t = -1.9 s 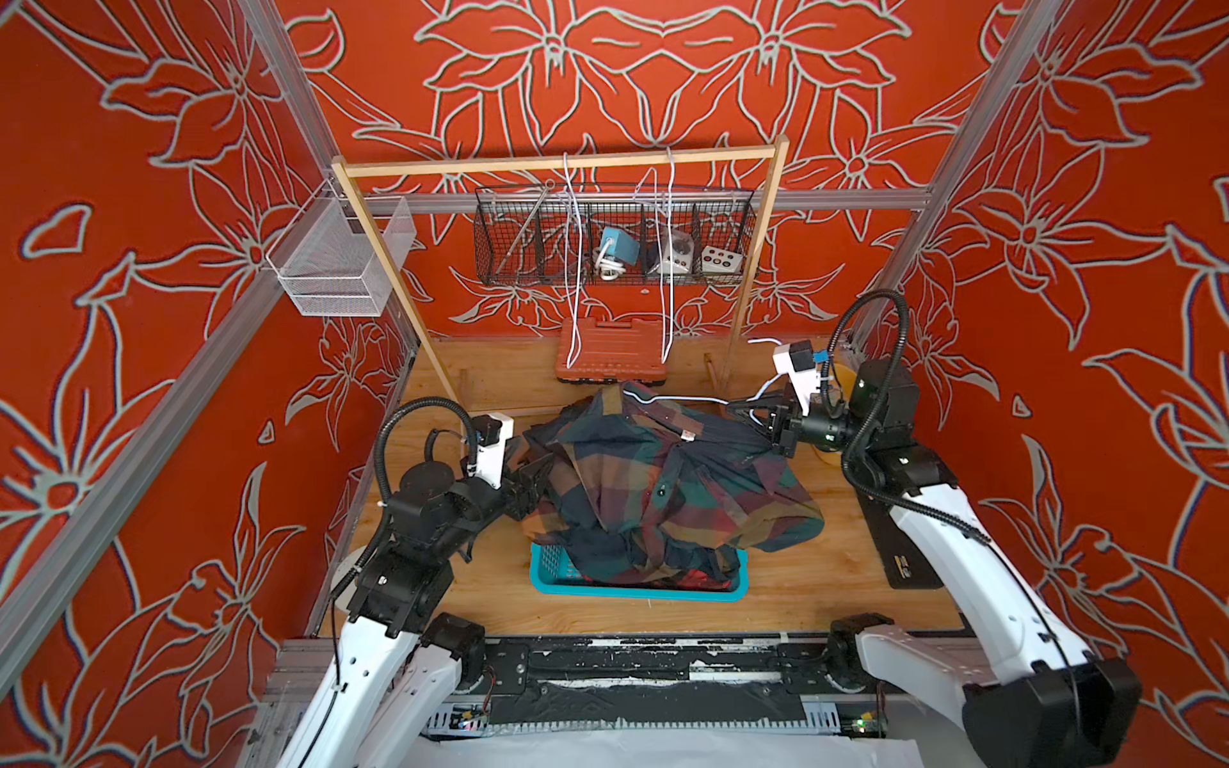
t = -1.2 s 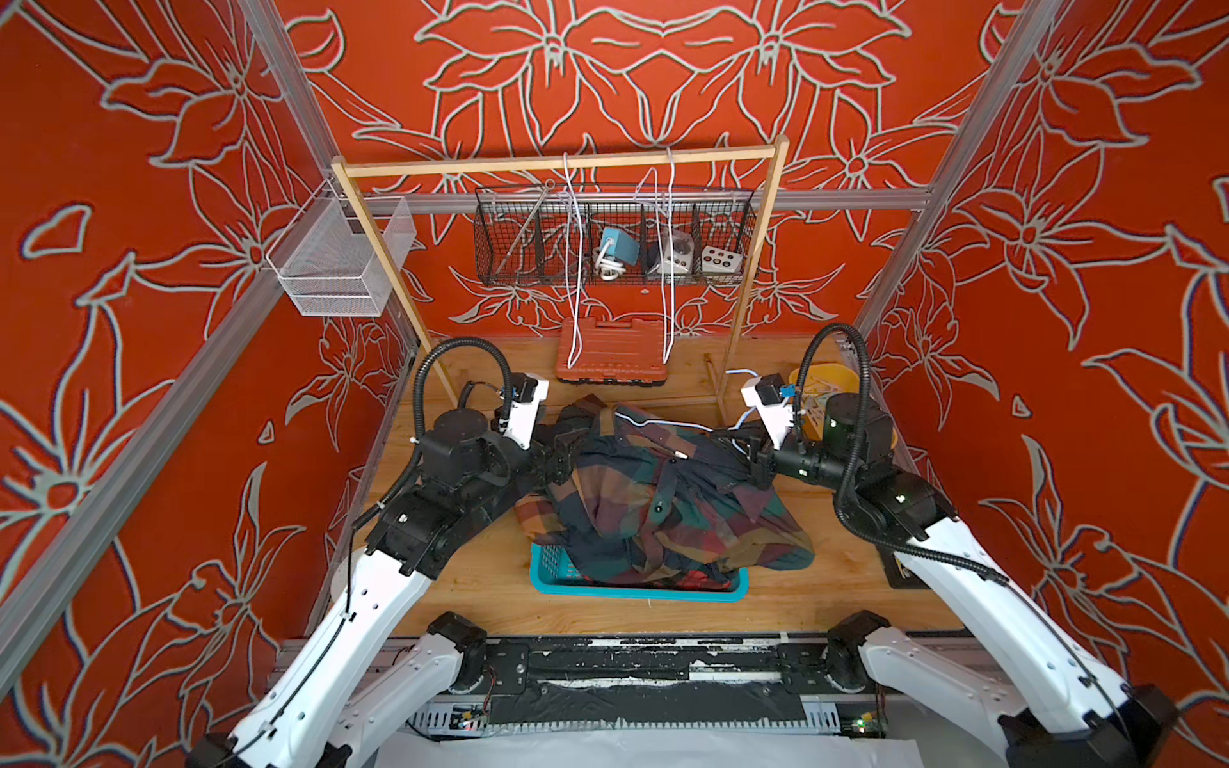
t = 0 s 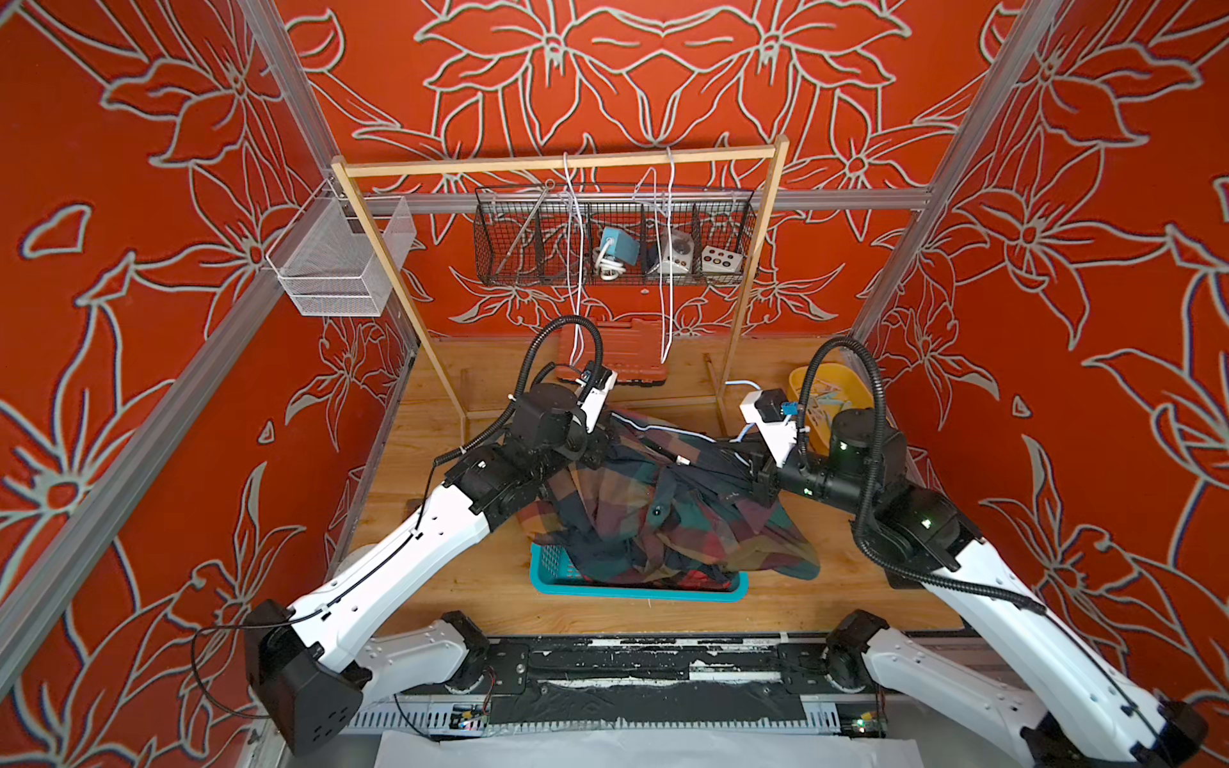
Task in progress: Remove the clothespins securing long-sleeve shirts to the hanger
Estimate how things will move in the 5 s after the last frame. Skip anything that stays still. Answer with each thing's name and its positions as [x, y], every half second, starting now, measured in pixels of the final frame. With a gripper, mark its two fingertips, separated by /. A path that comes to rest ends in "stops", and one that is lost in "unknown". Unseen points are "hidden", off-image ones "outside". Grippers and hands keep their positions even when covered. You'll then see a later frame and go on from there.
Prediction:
white wire hanger: [709, 445] [709, 445] [710, 444] [693, 459] [682, 454] [688, 432] [674, 437] [661, 442] [646, 455] [634, 452] [628, 439]
left gripper: [624, 426]/[626, 438] [622, 420]/[624, 432] [613, 405]/[614, 417] [589, 453]/[590, 465] [573, 447]/[572, 466] [565, 442]/[565, 461] [605, 448]/[601, 465] [651, 455]/[643, 470] [657, 455]/[649, 474] [631, 453]/[624, 478] [606, 431]/[611, 468]
right gripper: [732, 459]/[732, 468] [735, 461]/[735, 470] [743, 461]/[743, 470] [731, 466]/[731, 475] [720, 452]/[720, 462] [724, 432]/[724, 442] [702, 434]/[702, 444] [682, 436]/[682, 445] [673, 447]/[673, 457] [681, 453]/[681, 463] [694, 444]/[694, 454]

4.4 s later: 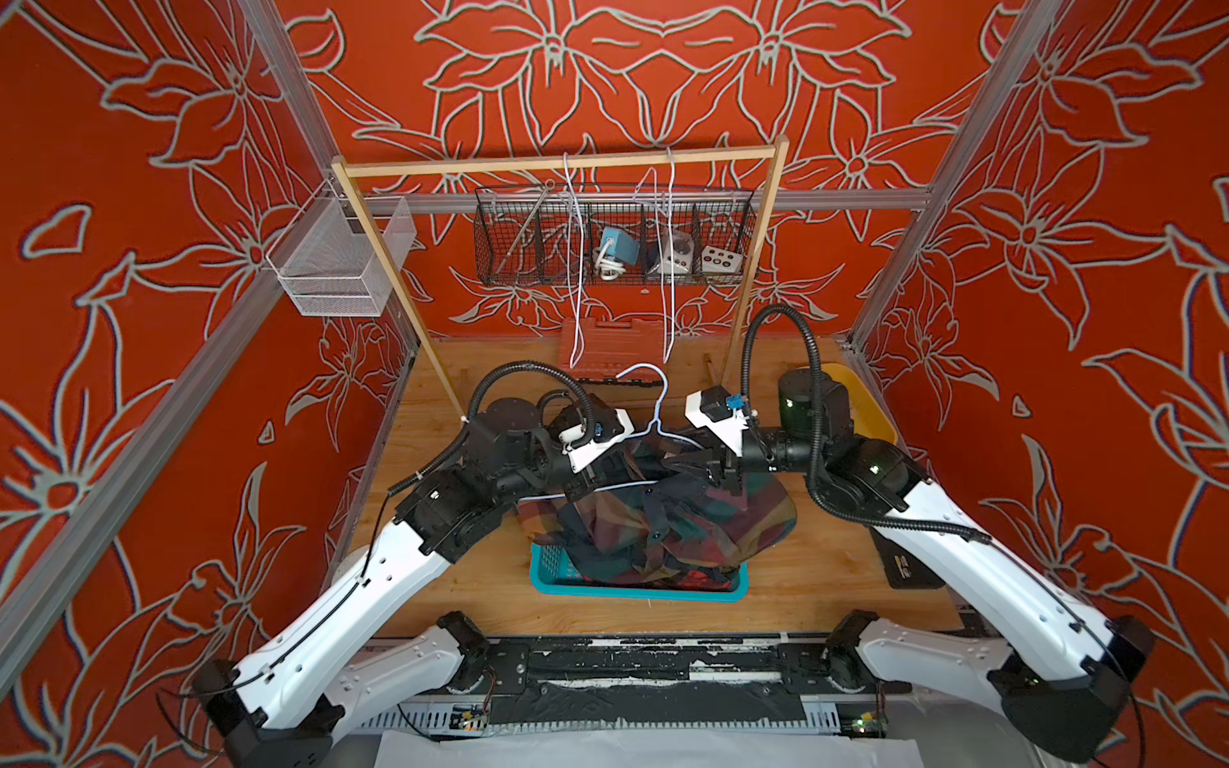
plaid long-sleeve shirt: [645, 507] [645, 506] [644, 506] [643, 504] [639, 502] [633, 498] [626, 490] stops
white wire hanger: [636, 455] [629, 441] [623, 428] [614, 411] [587, 408] [556, 371] [535, 323] [510, 268] [527, 237] [529, 240] [526, 249]
left gripper: [636, 457]/[626, 480] [611, 436]/[614, 470] [586, 414]/[601, 459] [555, 389]/[589, 450] [516, 380]/[564, 452] [444, 391]/[517, 416] [408, 400]/[485, 398] [396, 403]/[472, 396] [398, 403]/[474, 396] [404, 403]/[478, 397] [417, 406]/[486, 406]
right gripper: [678, 455]/[678, 465] [692, 446]/[692, 456] [705, 437]/[705, 447] [712, 426]/[712, 436] [690, 425]/[690, 435] [664, 412]/[663, 422] [626, 383]/[623, 392] [586, 339]/[582, 349] [583, 312]/[579, 321] [580, 313]/[576, 323] [585, 329]/[581, 340]

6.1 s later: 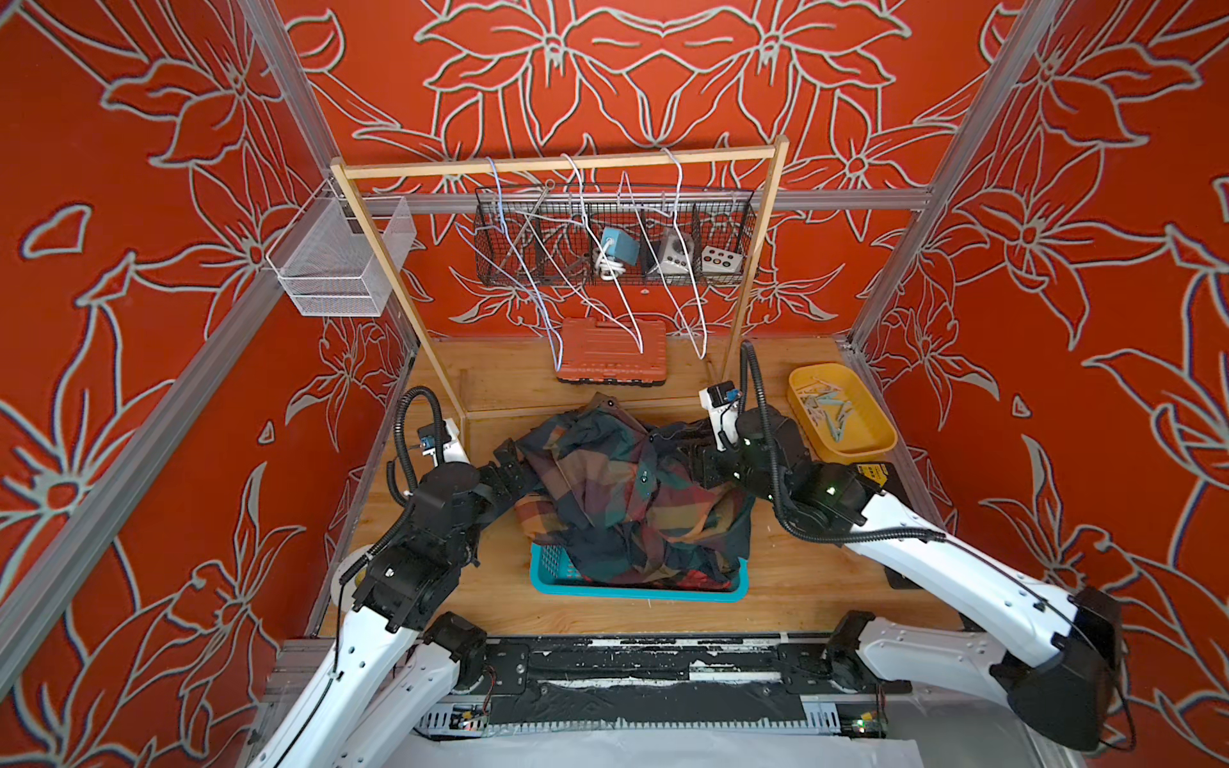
left gripper: [507, 442]/[532, 474] [512, 466]/[531, 498] [512, 496]/[525, 522] [510, 490]/[526, 515] [507, 459]/[531, 487] [502, 468]/[521, 493] [503, 482]/[517, 499] [507, 480]/[515, 490] [524, 426]/[532, 434] [621, 506]/[624, 515] [652, 536]/[651, 549]
right gripper: [678, 444]/[680, 467] [670, 461]/[677, 483] [665, 468]/[675, 490] [670, 470]/[679, 491] [678, 472]/[688, 493] [678, 480]/[688, 500] [676, 484]/[686, 501] [682, 486]/[688, 499] [678, 486]/[684, 497] [691, 480]/[697, 495] [733, 453]/[743, 482]

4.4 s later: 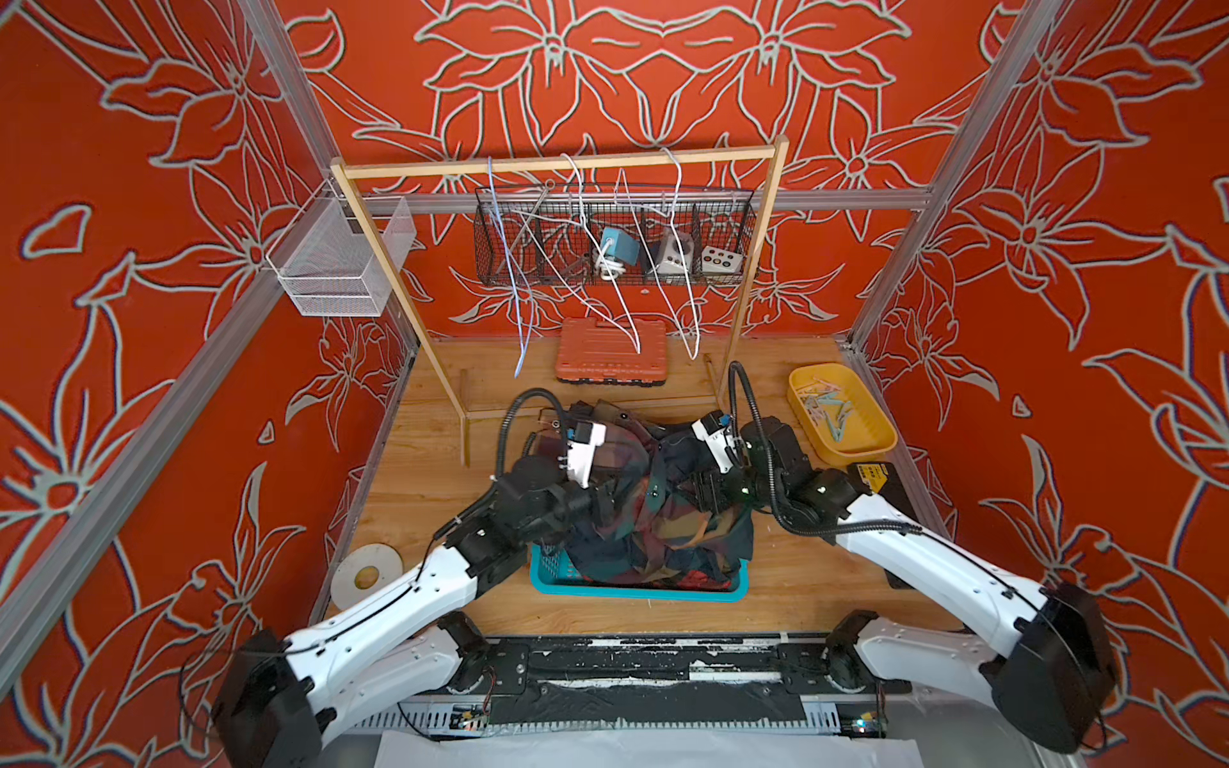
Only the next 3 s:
left gripper: [614, 497]/[618, 507] [649, 540]/[649, 549] [656, 520]/[651, 544] [559, 458]/[573, 492] [499, 429]/[524, 465] [495, 451]/[518, 474] [497, 459]/[520, 480]
right gripper: [682, 486]/[688, 497] [728, 455]/[734, 484] [755, 444]/[777, 476] [785, 448]/[791, 479] [799, 452]/[796, 480] [791, 455]/[787, 480] [789, 455]/[785, 480]

